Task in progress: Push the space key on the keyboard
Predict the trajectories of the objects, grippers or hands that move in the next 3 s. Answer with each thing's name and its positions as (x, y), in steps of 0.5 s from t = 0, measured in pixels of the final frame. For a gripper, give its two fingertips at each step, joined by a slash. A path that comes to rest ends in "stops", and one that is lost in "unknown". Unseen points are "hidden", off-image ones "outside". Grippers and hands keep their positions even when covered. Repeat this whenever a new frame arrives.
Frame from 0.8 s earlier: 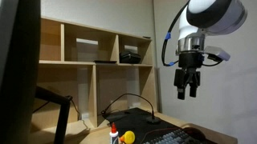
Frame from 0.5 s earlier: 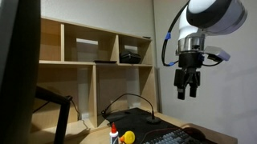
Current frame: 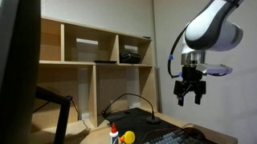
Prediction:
black two-finger robot gripper: (181, 106)/(198, 104) (187, 111)/(205, 110) (199, 130)/(220, 130) (202, 142)/(225, 142) (193, 139)/(216, 142) (182, 141)/(206, 142) (169, 142)/(194, 142)

